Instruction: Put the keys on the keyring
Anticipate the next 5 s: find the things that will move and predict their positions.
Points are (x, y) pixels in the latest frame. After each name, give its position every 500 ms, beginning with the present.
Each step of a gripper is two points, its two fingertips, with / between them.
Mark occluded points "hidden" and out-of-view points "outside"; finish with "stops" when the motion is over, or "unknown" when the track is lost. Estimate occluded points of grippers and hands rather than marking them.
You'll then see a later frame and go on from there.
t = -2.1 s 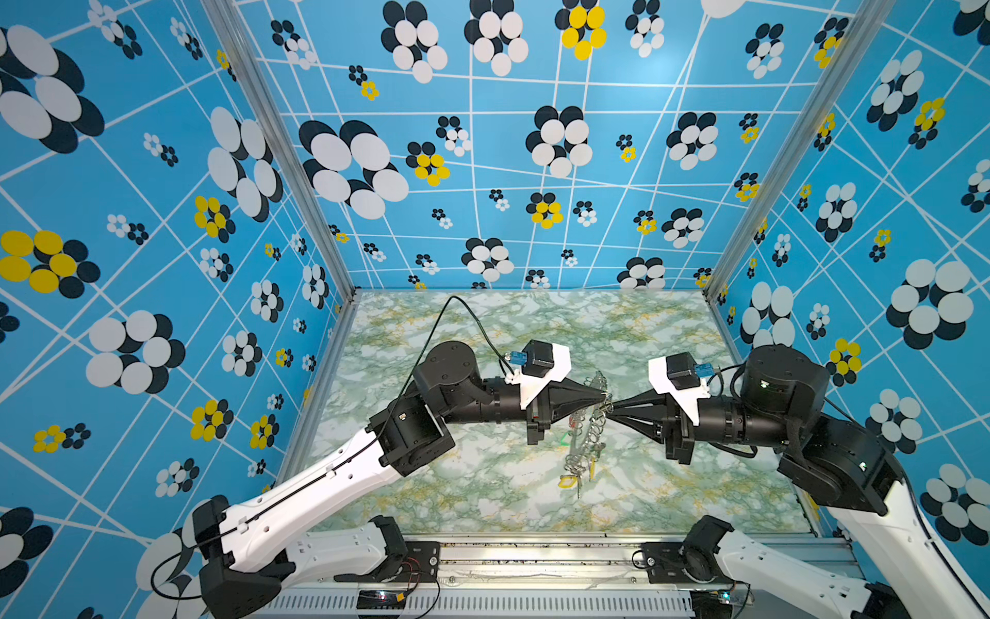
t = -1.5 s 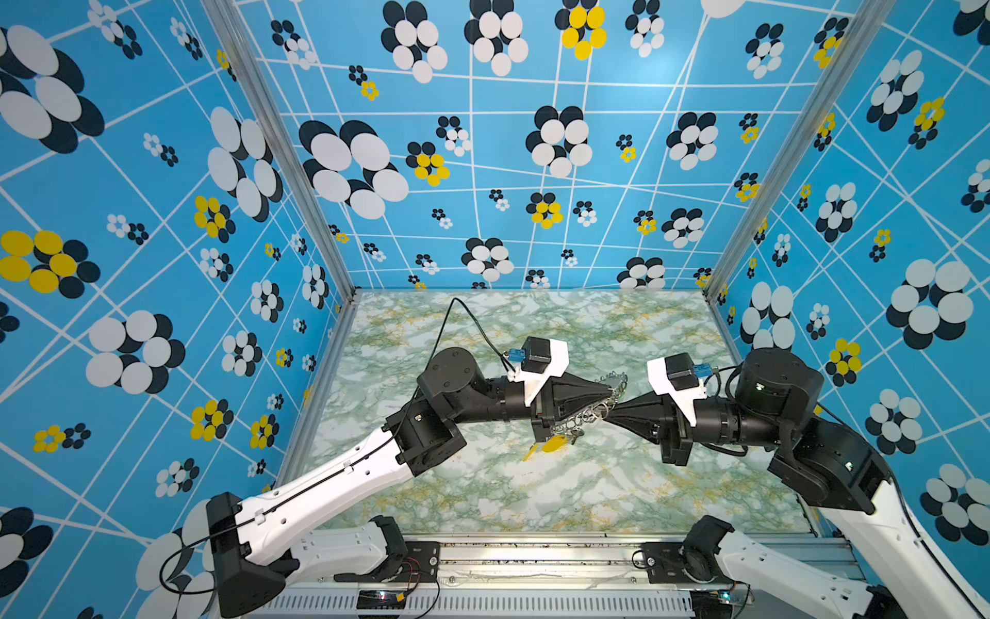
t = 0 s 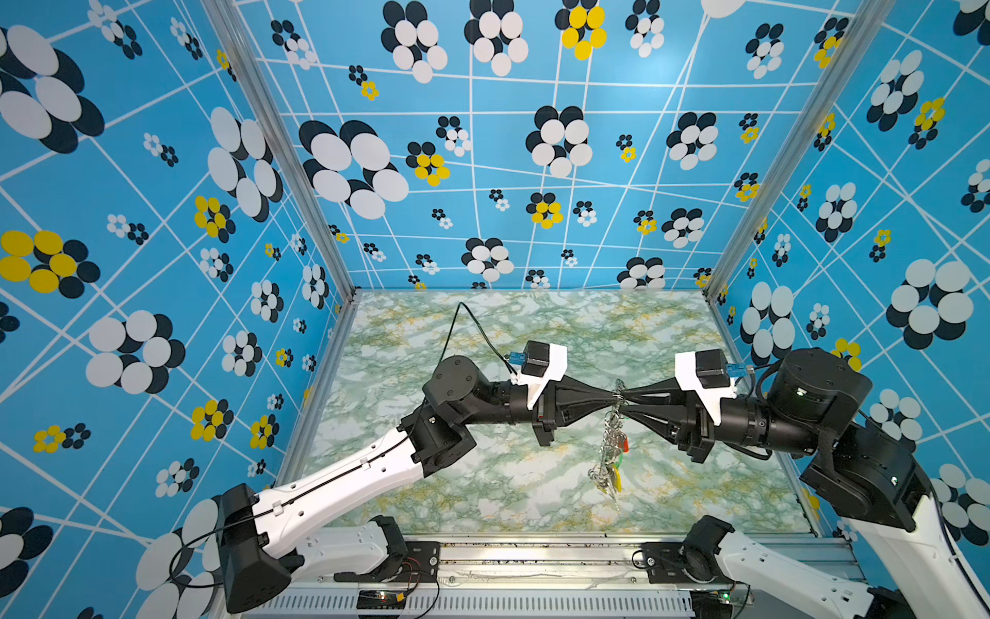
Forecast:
metal keyring with tagged keys: (611, 436) (604, 436) (597, 435) (589, 435) (605, 434) (593, 438) (585, 438) (587, 435) (590, 436) (592, 430) (595, 425)
robot's left gripper: (615, 397)/(615, 398) (615, 397)/(615, 398) (615, 397)/(615, 398) (607, 390)/(609, 409) (595, 378)/(602, 413) (600, 392)/(607, 416) (604, 402)/(605, 408) (605, 408)/(605, 408) (600, 406)/(601, 406) (603, 394)/(603, 394) (606, 391)/(606, 392)
robot's right gripper: (619, 407)/(621, 395) (616, 404)/(616, 402) (616, 403)/(616, 403) (610, 409)/(610, 409) (608, 413)/(608, 413) (606, 417)/(606, 417) (606, 416)/(606, 416) (607, 415)/(607, 415) (612, 421)/(613, 404) stops

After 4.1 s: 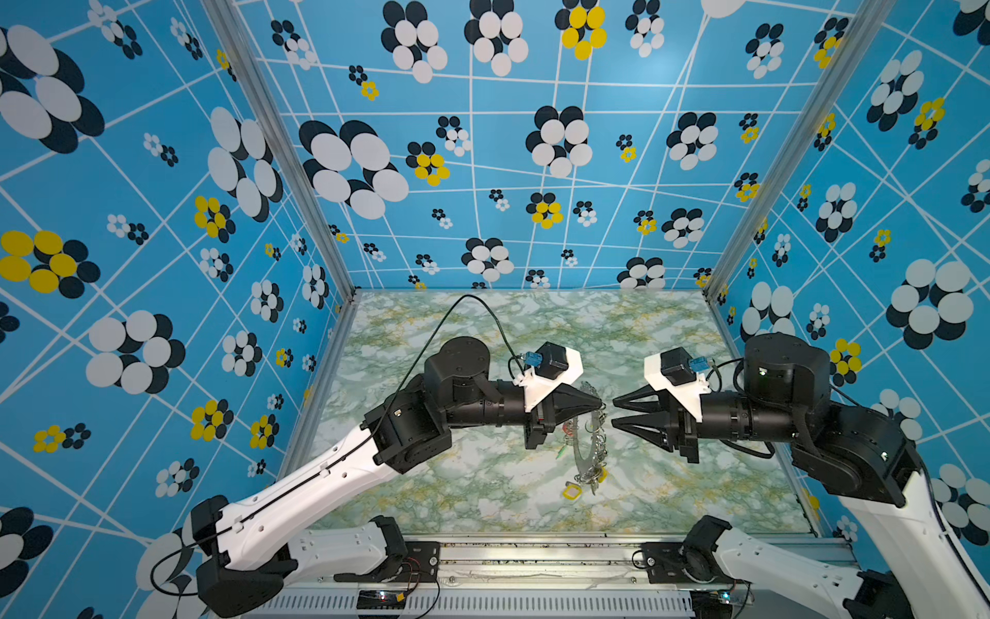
metal keyring with tagged keys: (589, 435) (593, 429) (595, 424) (592, 422) (586, 411) (592, 398) (606, 418) (604, 411) (605, 413) (593, 422) (603, 422)
robot's left gripper: (599, 402)/(599, 403) (604, 393)/(604, 394) (607, 391)/(607, 391) (608, 389)/(608, 390) (612, 382)/(612, 382) (613, 374)/(613, 374) (612, 376)/(612, 377) (612, 383)/(612, 383) stops
robot's right gripper: (613, 422)/(614, 404) (611, 421)/(612, 402) (610, 416)/(610, 403) (611, 412)/(611, 412) (602, 408)/(602, 407) (598, 405)/(599, 397) (626, 416)/(629, 397) (624, 405)/(626, 391) (616, 396)/(617, 389) stops

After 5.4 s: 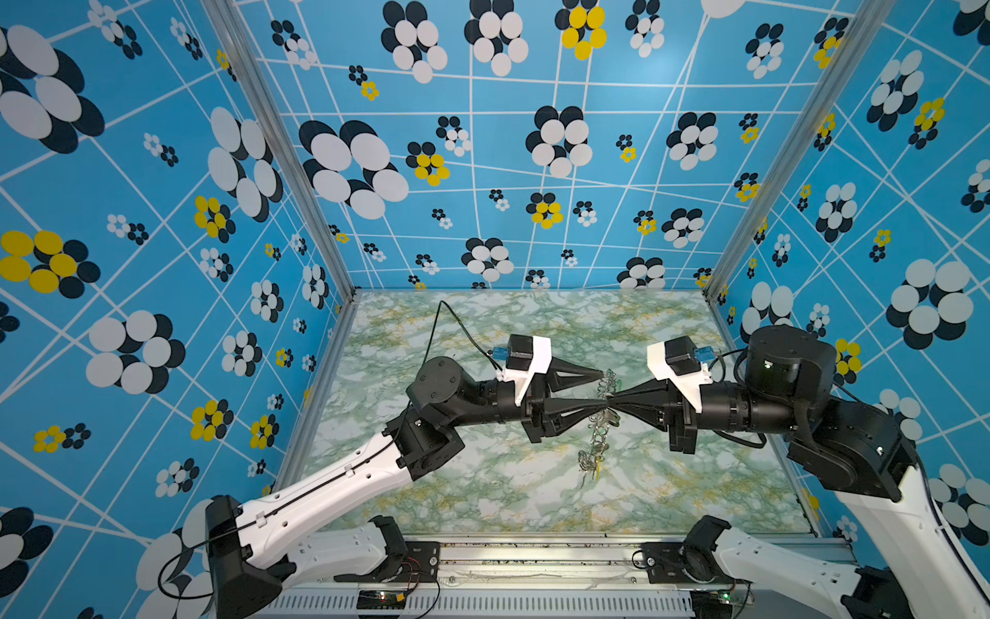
metal keyring with tagged keys: (600, 424) (598, 434) (591, 435) (592, 433) (596, 435) (591, 434) (593, 431) (595, 427) (593, 418) (587, 396) (583, 385)
robot's left gripper: (602, 375)/(606, 403) (585, 385)/(594, 415) (595, 397)/(599, 410) (599, 401)/(601, 408) (602, 405)/(603, 405) (602, 405)/(603, 405) (602, 400)/(602, 400) (604, 393)/(604, 394) (605, 389)/(605, 389) (607, 381)/(607, 382) (607, 377)/(607, 377)
robot's right gripper: (608, 402)/(608, 402) (607, 409)/(607, 409) (604, 410)/(604, 410) (604, 410)/(604, 410) (604, 411)/(604, 411) (604, 412)/(604, 408) (609, 417)/(611, 399) (606, 418)/(607, 407) (604, 414)/(604, 414) (593, 407)/(593, 406) (587, 402)/(587, 402)

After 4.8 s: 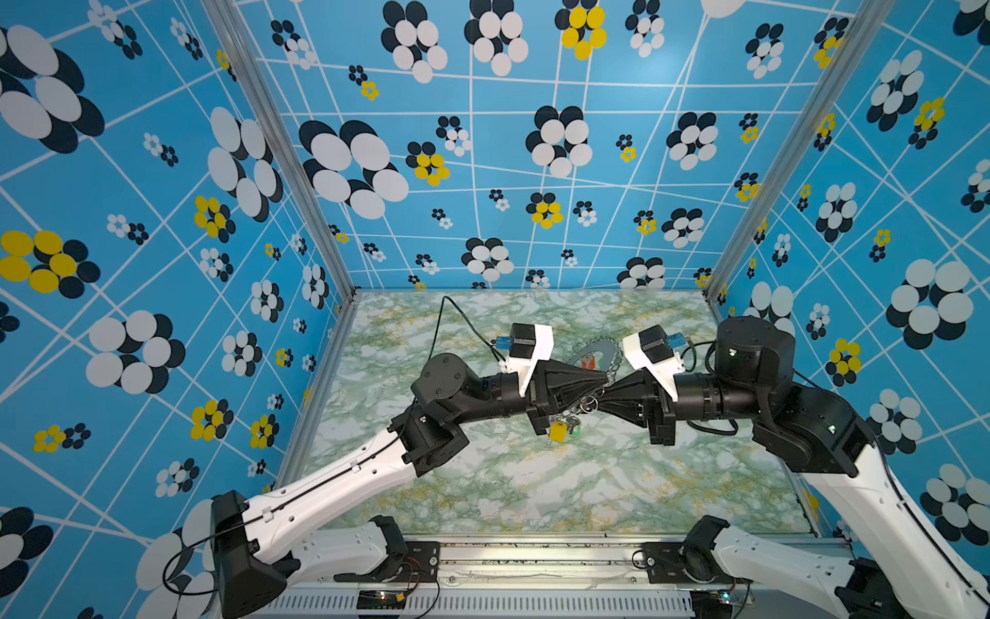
metal keyring with tagged keys: (583, 384) (584, 391) (586, 408) (592, 413) (595, 413) stops
robot's right gripper: (587, 403)/(587, 402) (589, 415)/(589, 401) (616, 416)/(618, 399) (617, 399)/(619, 389) (620, 391)/(623, 381) (625, 384)/(629, 370) (624, 387)/(630, 370) (607, 402)/(610, 384) (603, 403)/(604, 386) (609, 405)/(611, 388) (603, 413)/(605, 394)

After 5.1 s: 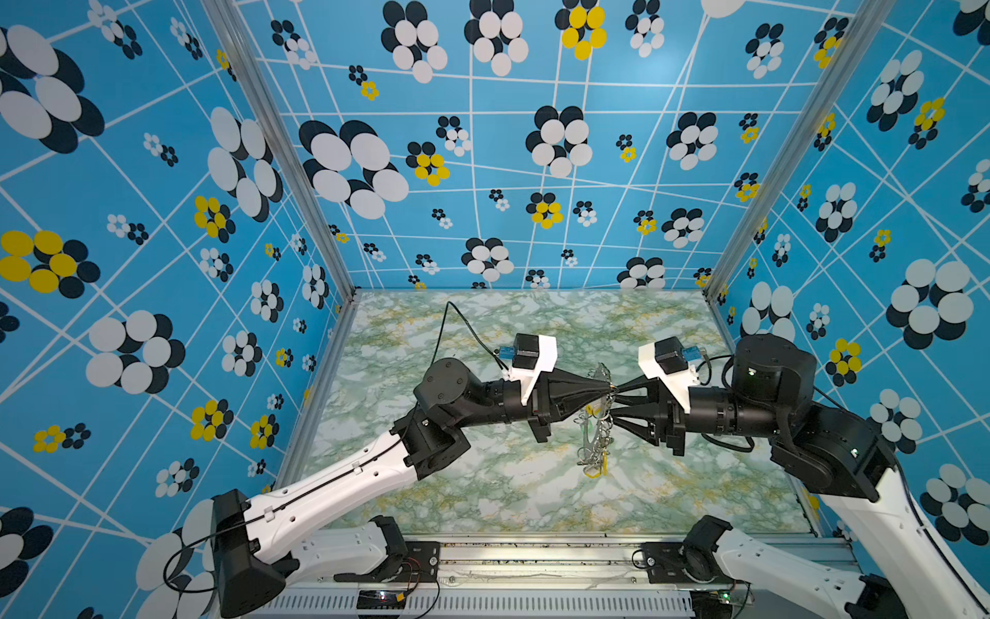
robot's right gripper: (602, 414)/(604, 396) (605, 408)/(605, 405) (606, 407)/(607, 404) (616, 403)/(616, 400) (620, 402)/(621, 397) (616, 407)/(618, 396) (621, 418)/(623, 402) (609, 420)/(610, 407) (599, 416)/(599, 405) (597, 407)/(598, 404) (598, 421)/(601, 401)

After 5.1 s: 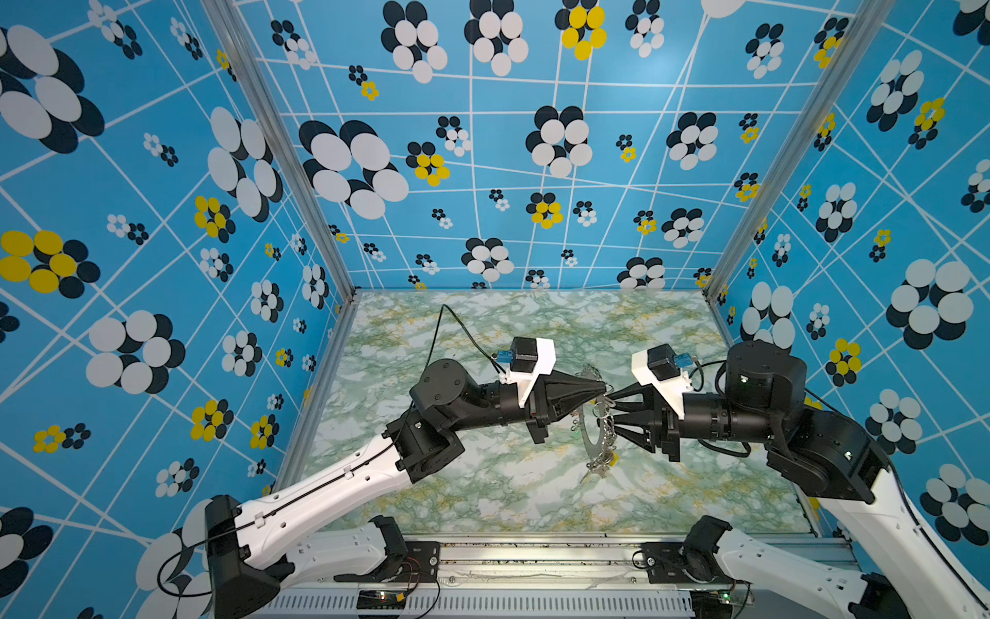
metal keyring with tagged keys: (594, 419) (588, 418) (596, 418) (595, 415) (593, 416) (587, 418) (597, 421) (602, 421) (597, 423) (560, 430) (537, 436)
robot's left gripper: (604, 386)/(604, 387) (604, 384)/(604, 384) (603, 383)/(603, 384) (603, 383)/(603, 383) (603, 383)/(603, 383) (598, 385)/(598, 385) (599, 387)/(599, 388) (573, 358)/(590, 410) (546, 355)/(574, 405) (505, 362)/(540, 403) (494, 366)/(530, 403)
robot's right gripper: (598, 421)/(600, 402) (594, 401)/(595, 398) (599, 403)/(599, 403) (596, 403)/(597, 391) (596, 395)/(596, 395) (613, 399)/(613, 399) (617, 392)/(617, 392) (620, 391)/(620, 391) (610, 392)/(610, 392) (576, 405)/(576, 405) (537, 416)/(537, 416)

